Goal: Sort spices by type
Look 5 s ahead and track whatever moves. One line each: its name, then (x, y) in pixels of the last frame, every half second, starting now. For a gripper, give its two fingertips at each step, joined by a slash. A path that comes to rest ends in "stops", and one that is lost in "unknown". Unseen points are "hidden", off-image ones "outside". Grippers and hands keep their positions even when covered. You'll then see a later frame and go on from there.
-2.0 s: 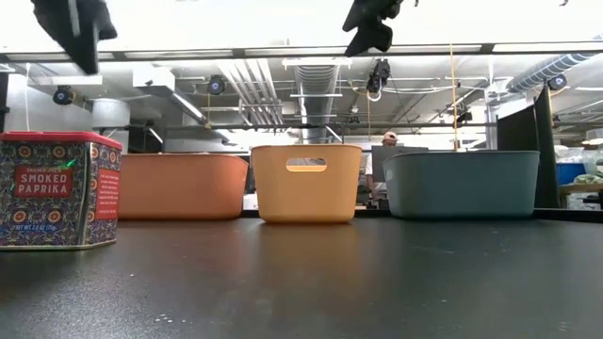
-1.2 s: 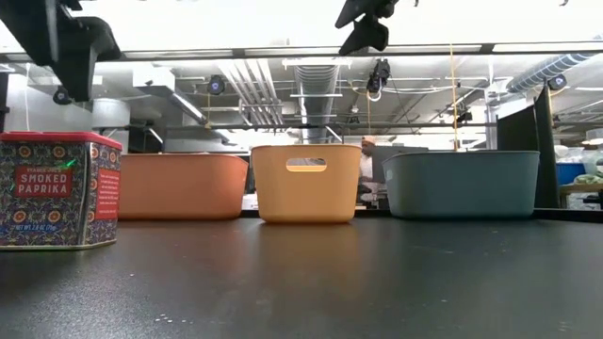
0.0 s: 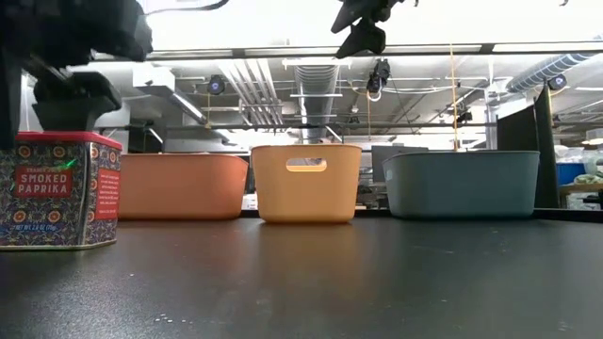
smoked paprika tin with red lid: (58, 190) (73, 175) (177, 85) (231, 64) (285, 43) (322, 33) (333, 39) (342, 39) (349, 20) (356, 0) (352, 9)
robot's left gripper: (73, 171)/(9, 151) (84, 158)/(50, 145) (172, 75)/(163, 64) (271, 28)/(271, 19) (301, 34)/(300, 25) (309, 25)/(308, 14) (308, 28)/(308, 15) (298, 28)/(298, 14) outside outside outside
robot's right gripper: (335, 31)/(339, 55) (335, 31)/(339, 56) (343, 14)/(345, 41) outside/(328, 21) outside/(323, 29) (323, 17)/(323, 40) (322, 27)/(322, 38) (347, 34)/(348, 43) outside outside outside

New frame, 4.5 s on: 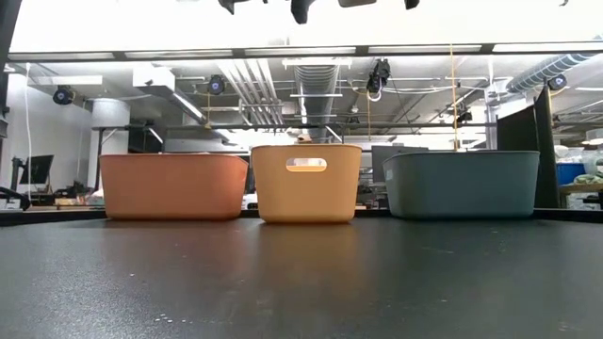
smoked paprika tin with red lid: (356, 0) (352, 9) (347, 18) (343, 26) (347, 24) (354, 23) (395, 71) (428, 127) (442, 153) (451, 167) hidden
robot's left gripper: outside outside outside (343, 28)/(342, 15) (349, 21)/(349, 9) (350, 24)/outside (333, 30)/(333, 5) (314, 10)/outside outside (284, 10)/(289, 0) (283, 11)/(288, 1)
robot's right gripper: outside outside outside outside/(384, 7) (358, 10)/(364, 34) (356, 19)/(358, 32) (392, 66)/(401, 73) (420, 134)/(437, 136) (442, 164)/(460, 162) (449, 172)/(467, 169) (441, 174)/(458, 172)

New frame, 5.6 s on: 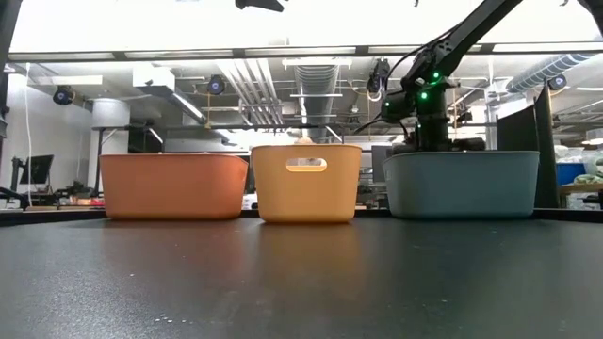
robot's left gripper: (284, 10)/(289, 0) (284, 10)/(289, 1) (279, 16)/(285, 5) (231, 41)/(235, 23) (206, 21)/outside (84, 63)/(110, 52) outside/(12, 106) outside outside outside outside/(12, 181)
robot's right gripper: (431, 192)/(449, 190) (425, 187)/(446, 185) (413, 139)/(433, 141) (403, 76)/(415, 87) (406, 87)/(416, 94) (400, 84)/(407, 90) (388, 78)/(394, 83) (390, 84)/(394, 87) stops

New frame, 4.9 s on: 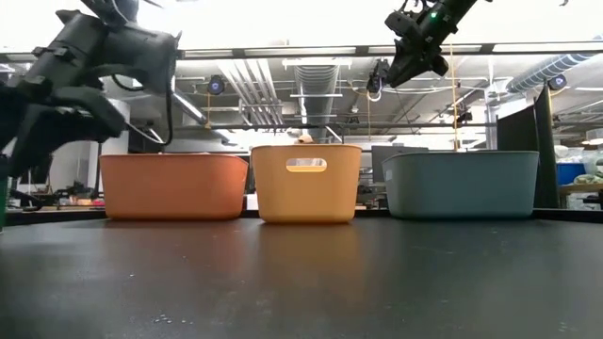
green spice can: (0, 194) (1, 194) (1, 194) (2, 195) (2, 195) (87, 168) (173, 140) (258, 113) hidden hidden hidden
robot's left gripper: outside/(3, 176) outside outside outside outside outside (208, 59)/(207, 53) (258, 107)/(256, 105) (297, 116)/(297, 115) (291, 162)/(290, 162) (285, 183)/(284, 183)
robot's right gripper: (388, 85)/(391, 87) (387, 84)/(391, 88) (388, 85)/(392, 88) (388, 85)/(393, 89) (387, 84)/(393, 89) (387, 84)/(393, 89) (387, 84)/(393, 89) (417, 76)/(421, 79) (425, 66)/(425, 66) (424, 71)/(424, 71) (424, 71)/(424, 71)

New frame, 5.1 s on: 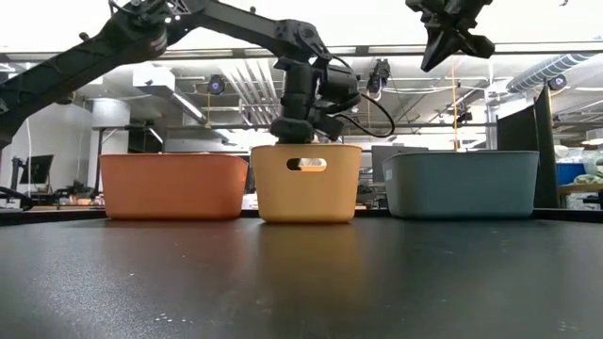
robot's left gripper: (288, 182)/(287, 183) (293, 183)/(293, 183) (300, 177)/(301, 177) (304, 146)/(304, 143) (308, 91)/(310, 85) (275, 79)/(277, 73) (274, 50)/(278, 43) (273, 44)/(277, 39) stops
robot's right gripper: (424, 71)/(424, 72) (424, 72)/(424, 72) (424, 72)/(424, 72) (424, 72)/(425, 73) (437, 77)/(437, 77) (454, 73)/(455, 73) (529, 21)/(529, 21) outside outside outside outside

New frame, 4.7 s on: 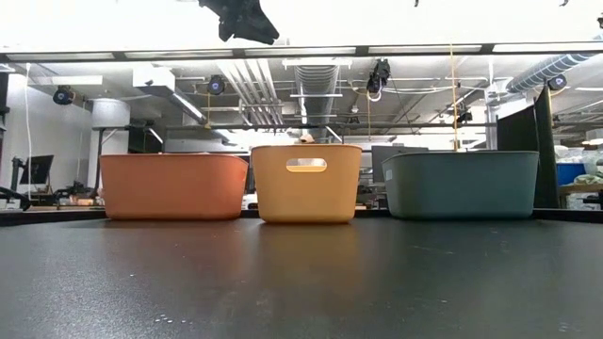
white spice bottle: hidden hidden hidden hidden (419, 87) (382, 89) (319, 93) (309, 68) (306, 61) (291, 13) hidden
robot's left gripper: (274, 42)/(278, 38) (275, 40)/(280, 35) (277, 37)/(281, 33) (277, 37)/(281, 32) (291, 43)/(293, 33) (317, 49)/(319, 34) (308, 77)/(310, 65) (300, 84)/(304, 77) (304, 77)/(306, 70) (301, 12)/outside outside
robot's right gripper: outside outside outside outside (494, 65)/(524, 79) (371, 54)/(386, 69) (325, 67)/(338, 81) (314, 43)/(326, 60) (308, 31)/(321, 54) outside/(333, 4) outside

